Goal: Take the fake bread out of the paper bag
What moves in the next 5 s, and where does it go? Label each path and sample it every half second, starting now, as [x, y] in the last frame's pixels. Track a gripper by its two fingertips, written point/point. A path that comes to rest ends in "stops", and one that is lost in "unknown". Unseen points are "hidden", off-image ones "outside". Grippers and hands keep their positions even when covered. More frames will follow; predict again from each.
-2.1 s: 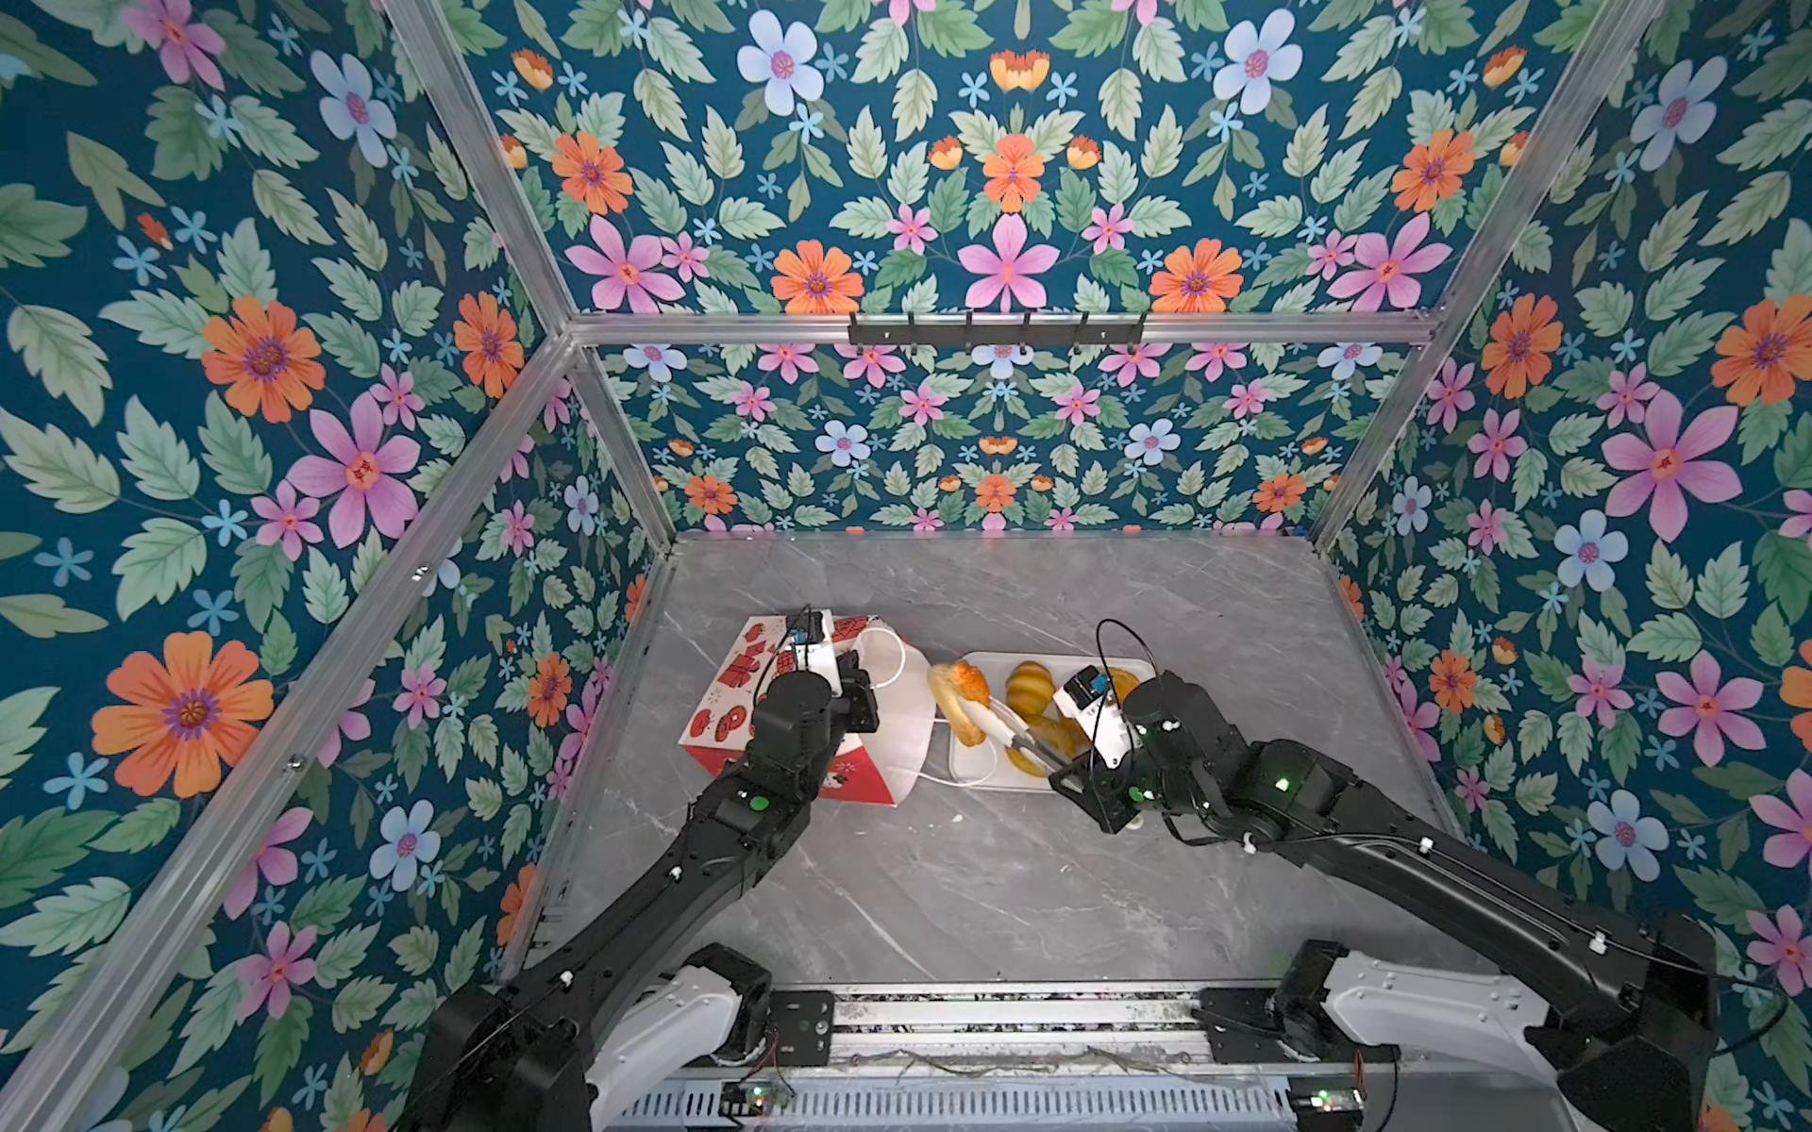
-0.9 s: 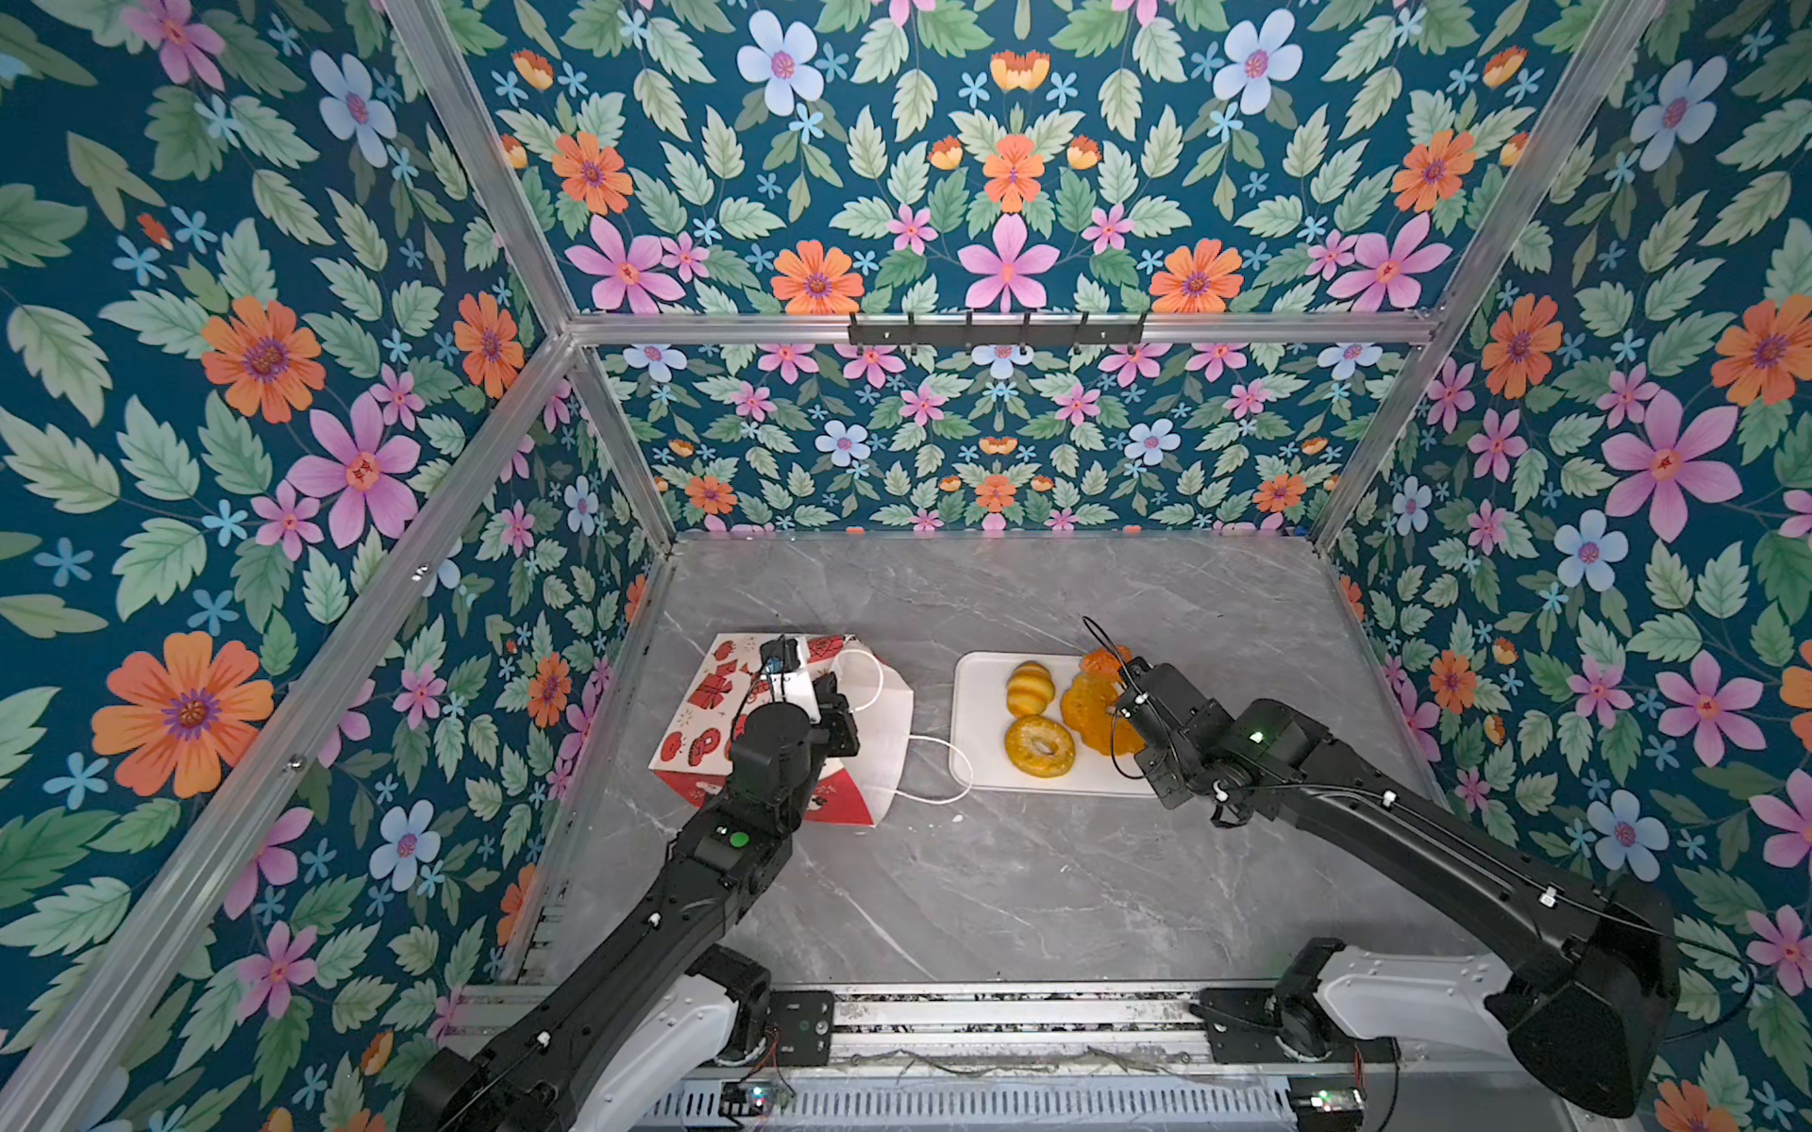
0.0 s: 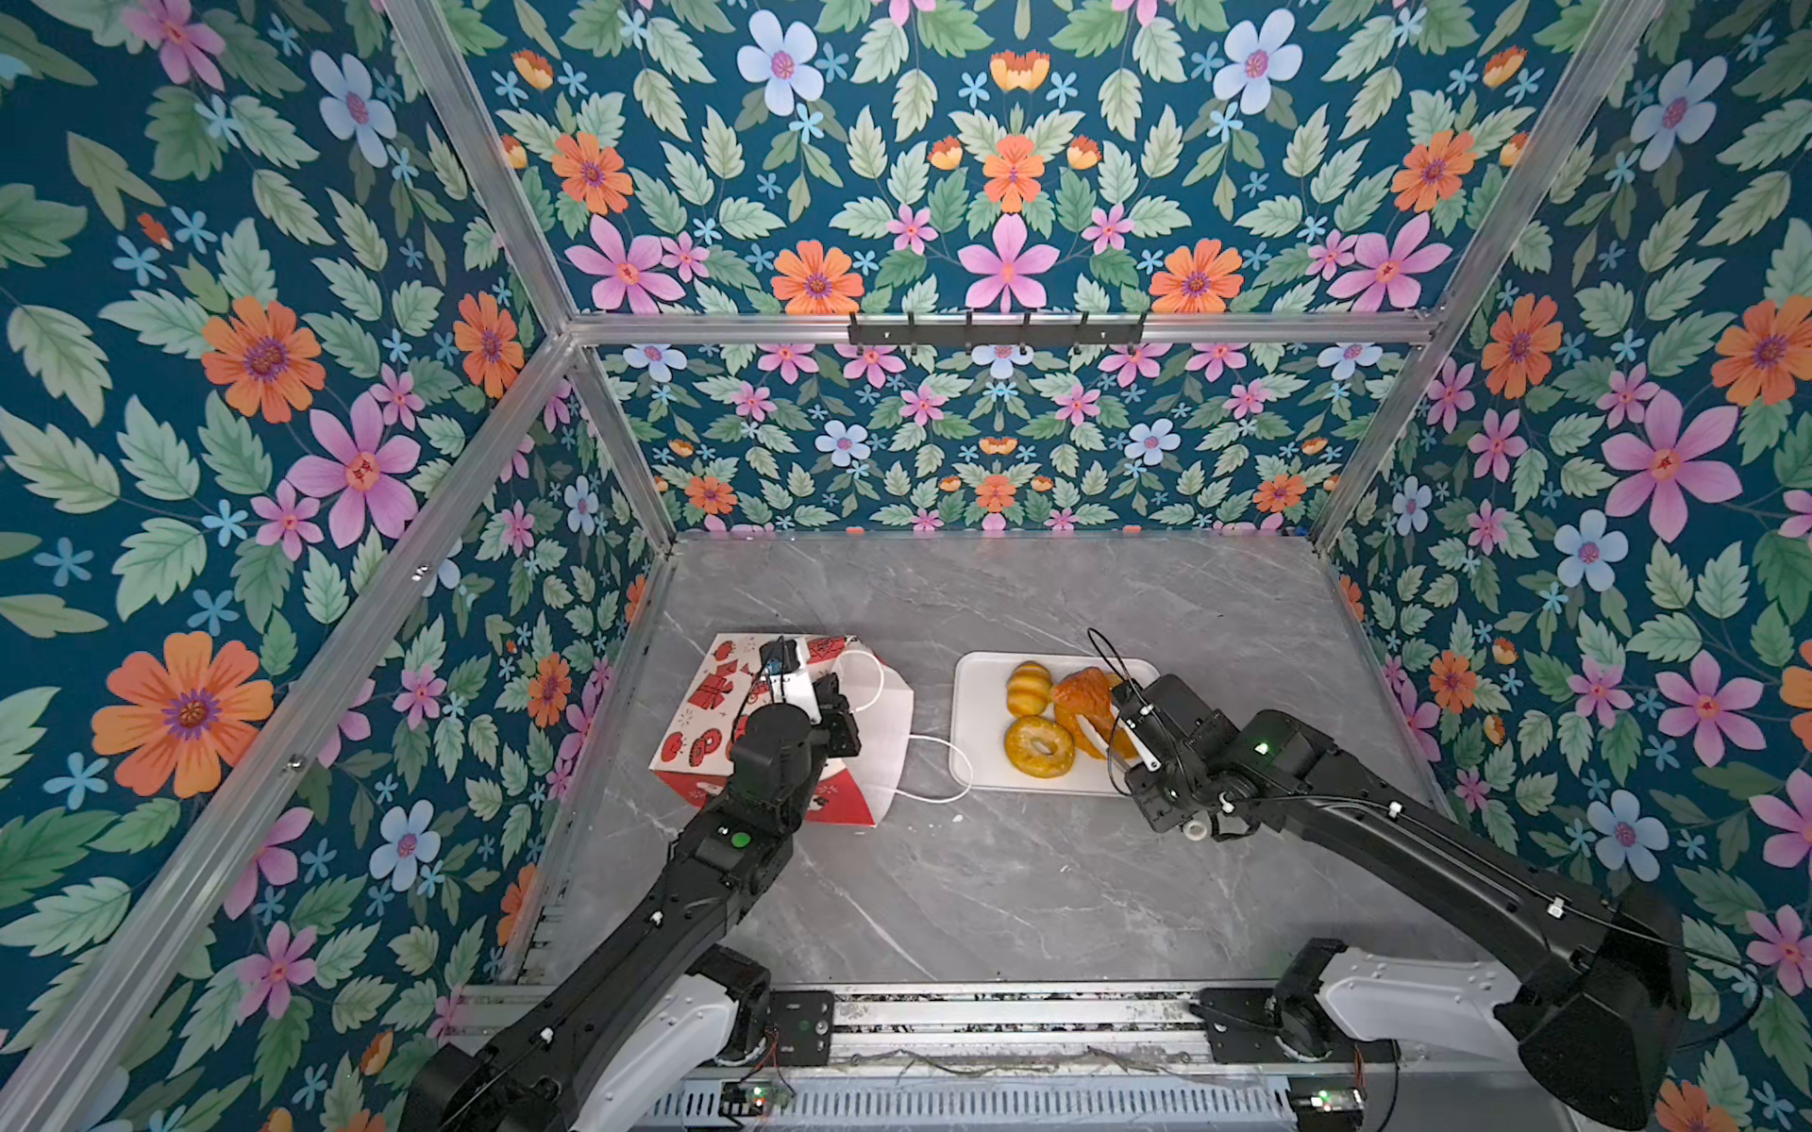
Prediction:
red and white paper bag: [787, 730] [787, 730] [787, 730] [787, 730] [787, 730] [805, 713] [835, 685] [847, 687] [836, 706] stops
white-tipped tongs: [1144, 764] [1135, 764] [1127, 764] [1116, 767] [1100, 772] [1054, 771] [985, 778] [948, 774] [923, 747] [886, 735] [872, 730]
orange-brown bread: [1093, 702] [1090, 710] [1079, 705] [1068, 710] [1059, 721] [1059, 722] [1059, 724] [1059, 724] hidden [1059, 724] hidden
robot's left gripper: [831, 679]/[834, 679] [832, 678]/[834, 678] [833, 679]/[835, 679] [834, 677]/[837, 677] [835, 677]/[838, 677] [832, 664]/[835, 664] [865, 641]/[867, 642] [886, 652]/[886, 652] [881, 666]/[881, 666] stops
robot's right gripper: [1139, 794]/[1166, 778] [1134, 796]/[1164, 779] [1130, 787]/[1160, 770] [1113, 793]/[1142, 776] [1100, 813]/[1126, 797] [1085, 790]/[1110, 775] [977, 809]/[995, 792] [982, 807]/[999, 791] [941, 781]/[960, 768] [906, 776]/[929, 765] [886, 767]/[905, 760]

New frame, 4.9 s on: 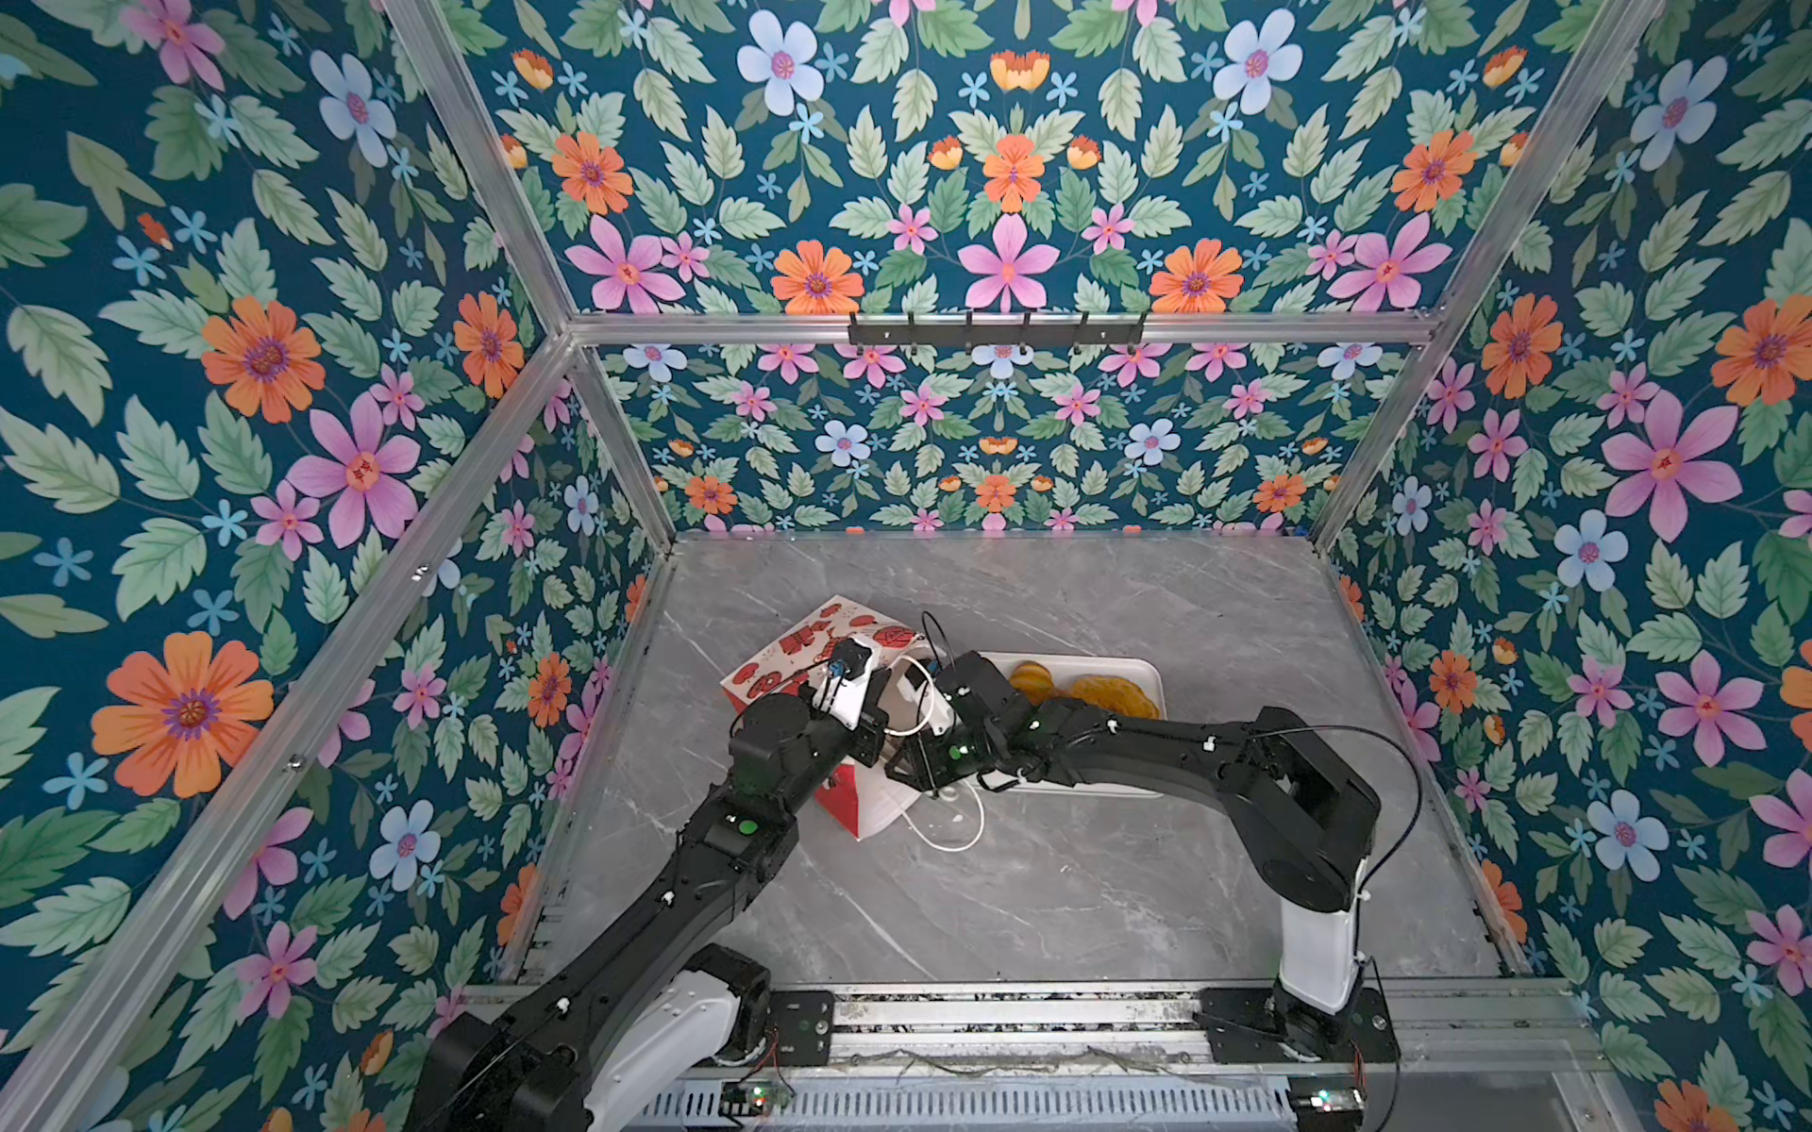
red and white paper bag: [841, 710] [838, 710] [832, 710] [828, 708] [815, 708] [796, 724] [798, 716] stops
white-tipped tongs: [872, 730] [886, 736] [931, 752] [982, 763] [1027, 746] [1050, 710] stops
yellow croissant: hidden hidden hidden [894, 711] [941, 691] [977, 657] [937, 662] [974, 654] stops
robot's left gripper: [889, 672]/[890, 673] [885, 672]/[887, 673] [870, 663]/[873, 664] [864, 659]/[868, 660] [850, 662]/[853, 663] [833, 672]/[837, 672] [838, 657]/[841, 658] [845, 657]/[849, 658] [843, 664]/[847, 665] [844, 669]/[848, 670] [862, 661]/[866, 661]
robot's right gripper: [889, 768]/[912, 760] [900, 768]/[913, 764] [943, 775]/[955, 770] [981, 781]/[993, 776] [1040, 775]/[1052, 768] [1065, 741]/[1078, 730] [1049, 749]/[1061, 734] [1064, 740]/[1076, 726] [1064, 717]/[1077, 704] [1089, 723]/[1102, 710] [1054, 728]/[1065, 715]

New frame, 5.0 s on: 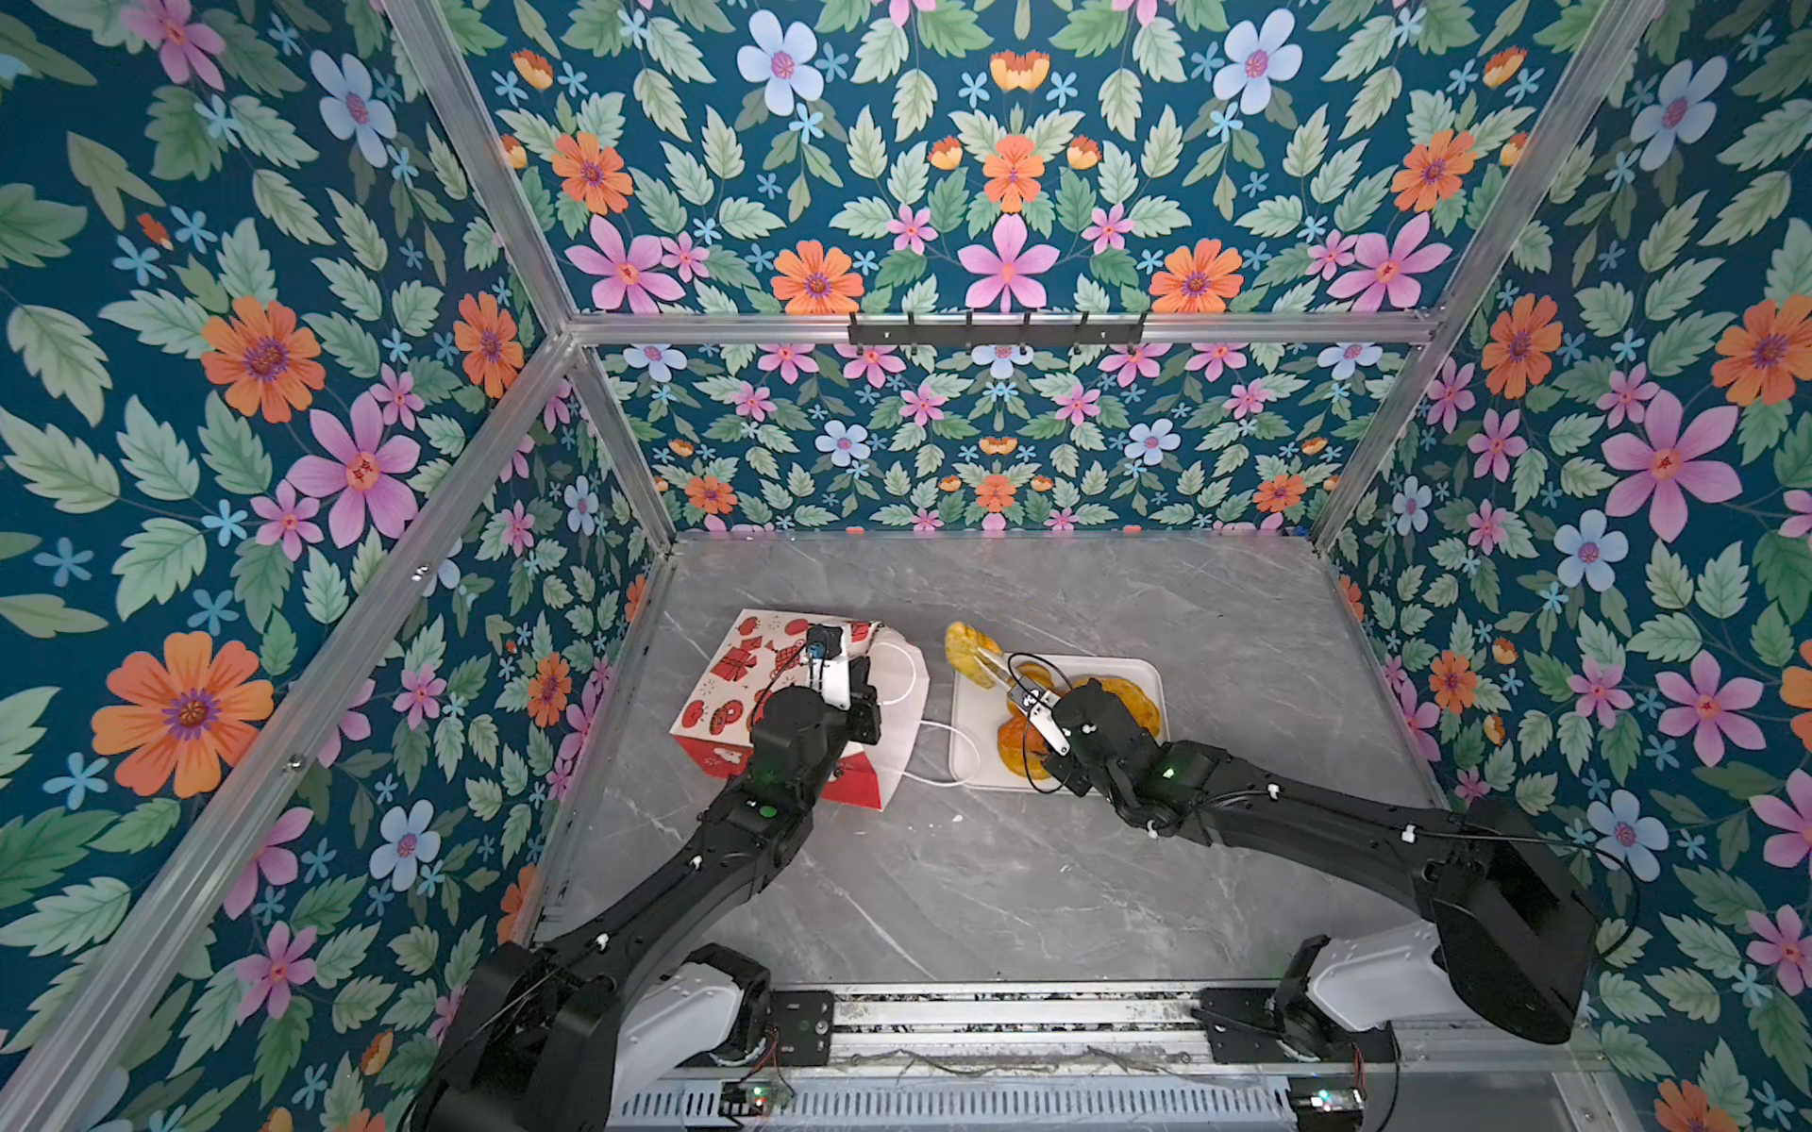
white-tipped tongs: [1036, 713] [1038, 715] [1040, 715] [1041, 712] [1013, 731] [988, 754] [975, 761] [965, 779] [956, 794] [948, 796] [943, 800]
yellow croissant: [974, 654] [977, 655] [980, 654] [982, 648] [938, 671] [909, 701] [902, 701] [886, 722] [872, 744] hidden hidden
robot's left gripper: [862, 661]/[866, 661] [881, 643]/[884, 644] [856, 642]/[859, 642] [830, 643]/[833, 643] [836, 644]/[839, 644] [874, 666]/[878, 667] [892, 680]/[898, 682] [895, 686]/[900, 688] [894, 688]/[900, 690] [898, 694]/[902, 695] [907, 723]/[911, 725]
robot's right gripper: [1054, 728]/[1065, 715] [1057, 728]/[1068, 715] [1056, 727]/[1067, 713] [1057, 727]/[1068, 713] [1037, 726]/[1047, 711] [1019, 784]/[1028, 768] [1002, 767]/[1010, 752] [994, 802]/[1005, 777] [1005, 821]/[1019, 794] [992, 825]/[1004, 799] [1001, 836]/[1012, 808]

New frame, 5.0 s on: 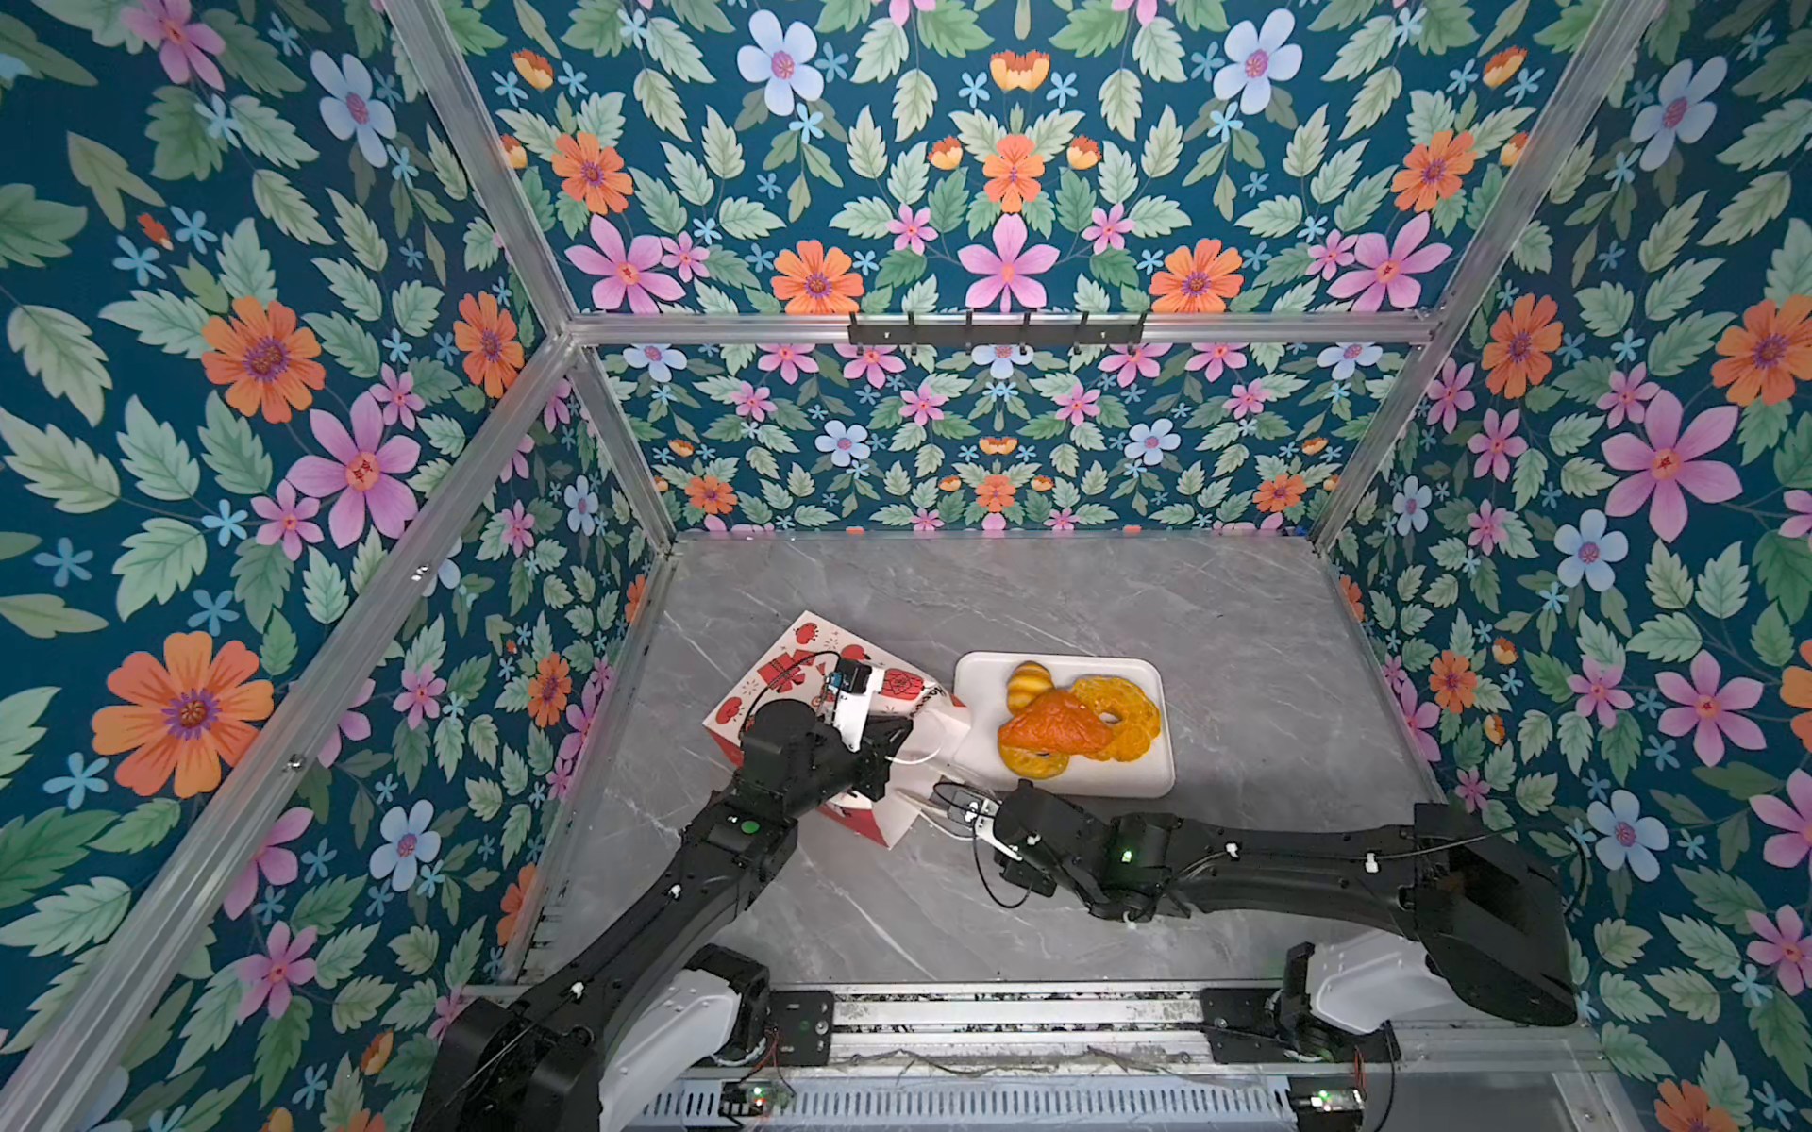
red and white paper bag: [832, 724] [835, 724] [835, 724] [833, 727] [832, 725] [830, 720] [823, 713] [787, 722] [768, 729] stops
white-tipped tongs: [943, 801] [917, 801] [869, 795] [907, 785] [973, 796] [990, 793] [997, 792] [1028, 757] [1044, 735] stops
yellow croissant: hidden hidden hidden hidden [889, 767] [901, 772] [909, 766] [940, 721] [957, 699] [965, 698] [975, 696]
robot's left gripper: [907, 722]/[912, 725] [910, 715]/[915, 718] [910, 714]/[914, 716] [904, 712]/[908, 714] [897, 705]/[902, 708] [886, 695]/[892, 698] [876, 690]/[882, 692] [838, 690]/[845, 691] [825, 700]/[833, 700] stops
robot's right gripper: [1000, 835]/[1012, 807] [972, 821]/[979, 792] [950, 808]/[954, 781] [970, 800]/[973, 784] [1002, 814]/[1010, 801] [1001, 806]/[1009, 804] [998, 810]/[1006, 814] [1028, 763]/[1035, 768] [1041, 741]/[1048, 748] stops

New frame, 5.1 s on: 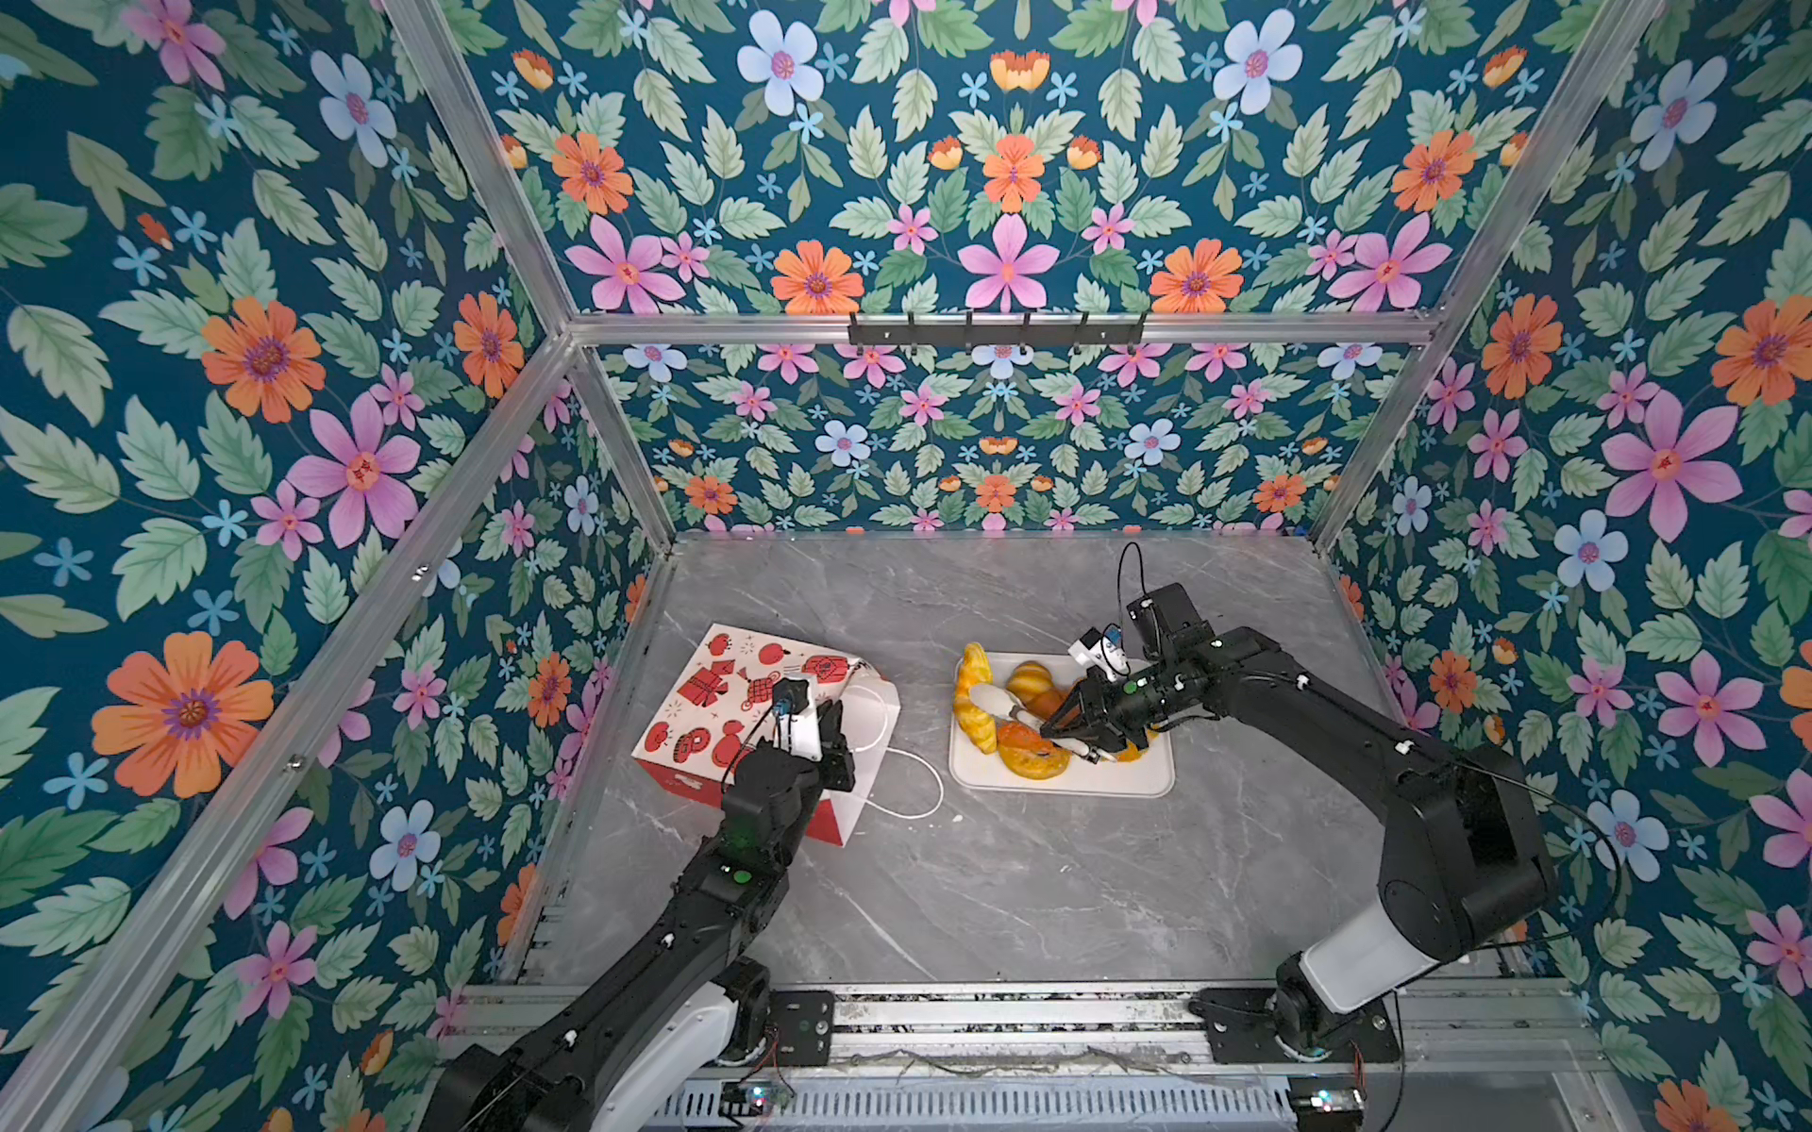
red and white paper bag: [767, 730] [767, 730] [767, 730] [767, 730] [767, 730] [795, 723] [829, 713] [848, 706] [843, 705] stops
white-tipped tongs: [1053, 724] [1030, 713] [1039, 709] [1056, 699] [1056, 692] [1020, 707] [975, 729] [937, 741] [920, 737] [906, 731] [892, 724]
robot's left gripper: [830, 704]/[837, 705] [831, 704]/[838, 704] [830, 706]/[838, 706] [831, 706]/[839, 707] [832, 706]/[839, 707] [855, 675]/[862, 676] [883, 645]/[886, 647] [887, 666]/[888, 666] stops
robot's right gripper: [1043, 732]/[1052, 739] [1027, 718]/[1035, 726] [1035, 717]/[1048, 725] [1047, 712]/[1065, 720] [1053, 700]/[1070, 707] [1018, 758]/[1032, 757] [987, 771]/[1001, 768] [952, 757]/[970, 752] [945, 754]/[967, 748] [923, 744]/[945, 739] [911, 739]/[933, 736]

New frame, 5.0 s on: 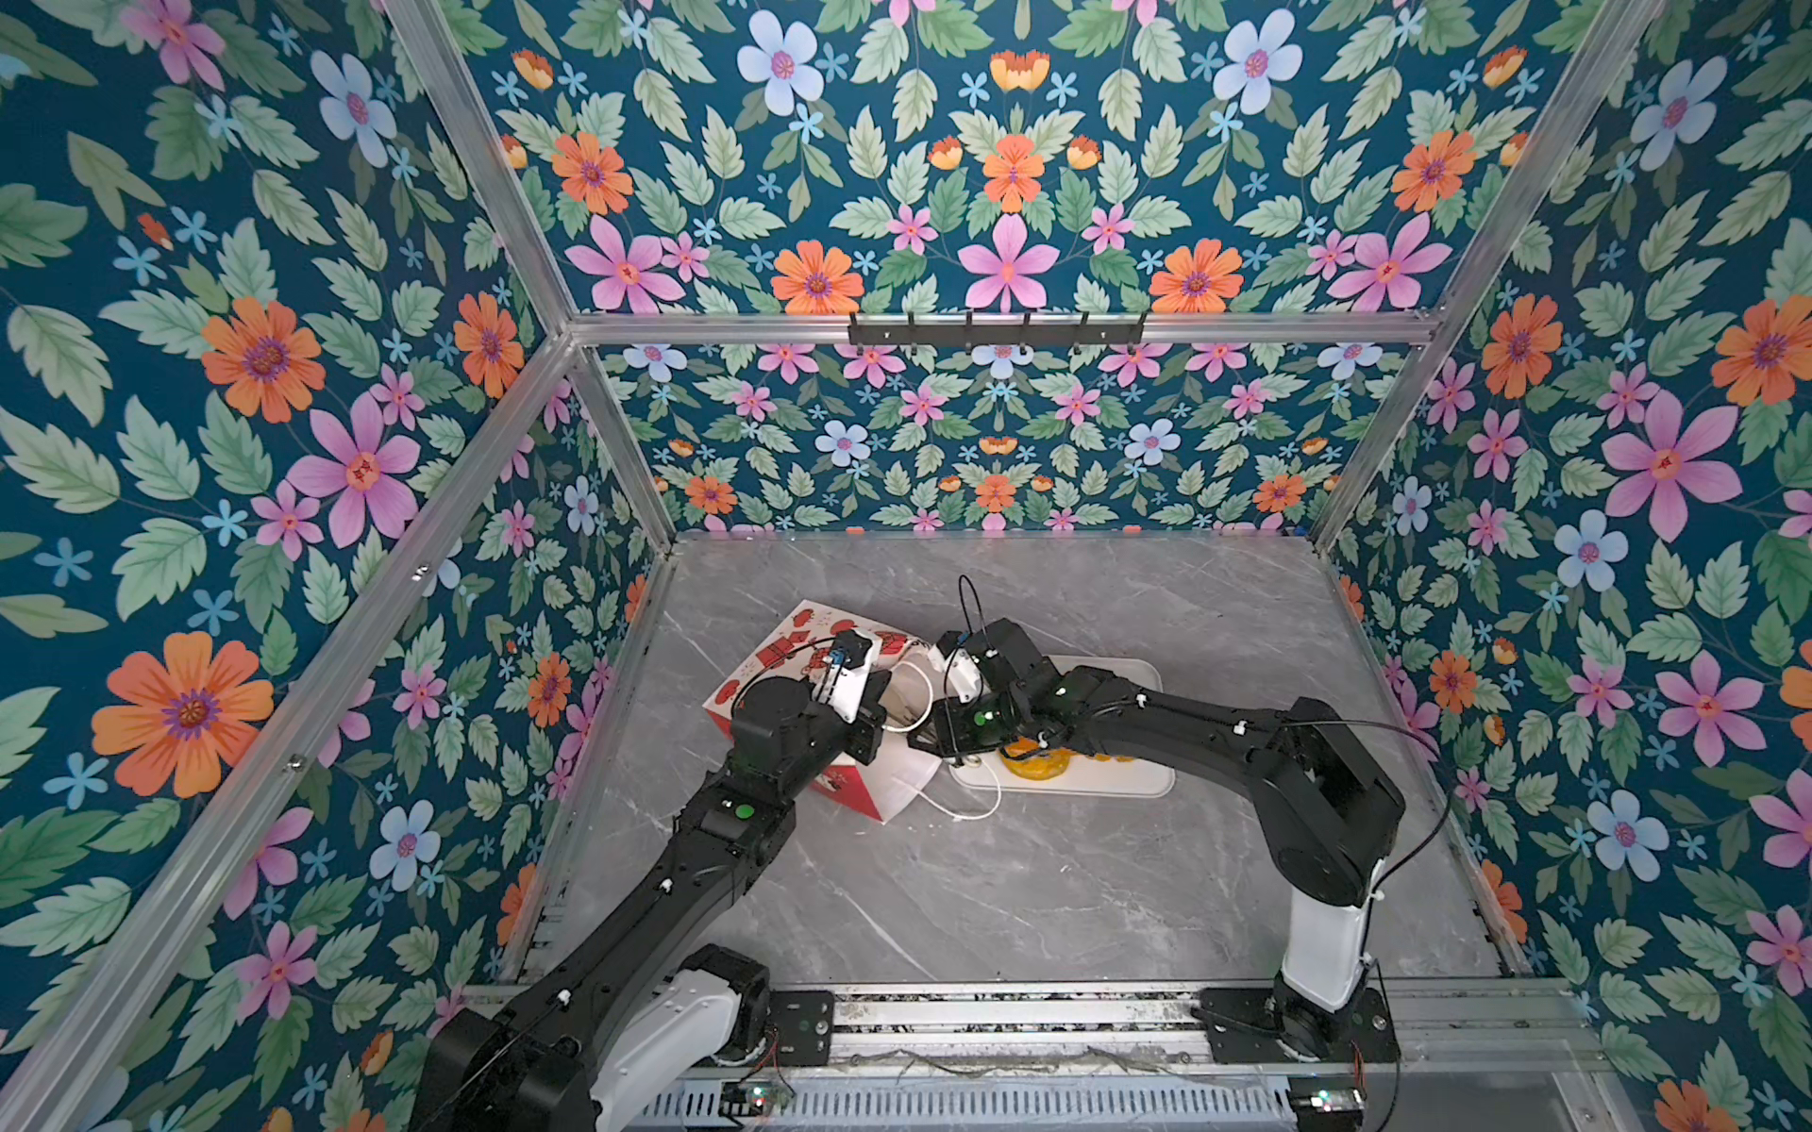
white-tipped tongs: [892, 724] [897, 730] [898, 728] [877, 721] [867, 720] [902, 729] [949, 749] [1015, 760] [1112, 757] [1169, 754] [1167, 751]
pale bread piece: hidden hidden hidden hidden hidden hidden hidden [941, 682] [1055, 682] [1127, 683] [1134, 687]
robot's left gripper: [890, 675]/[891, 676] [888, 673]/[889, 673] [883, 656]/[885, 657] [884, 651]/[886, 652] [885, 653]/[887, 654] [875, 652]/[877, 652] [875, 653]/[877, 653] [856, 646]/[857, 646] [850, 655]/[851, 656] stops
robot's right gripper: [911, 739]/[933, 736] [913, 749]/[934, 749] [919, 743]/[940, 742] [893, 739]/[914, 739] [882, 745]/[893, 746] [915, 755]/[926, 754] [950, 759]/[962, 757] [1023, 787]/[1035, 782] [1139, 787]/[1155, 781] [1175, 784]/[1192, 777] [1167, 788]/[1183, 780]

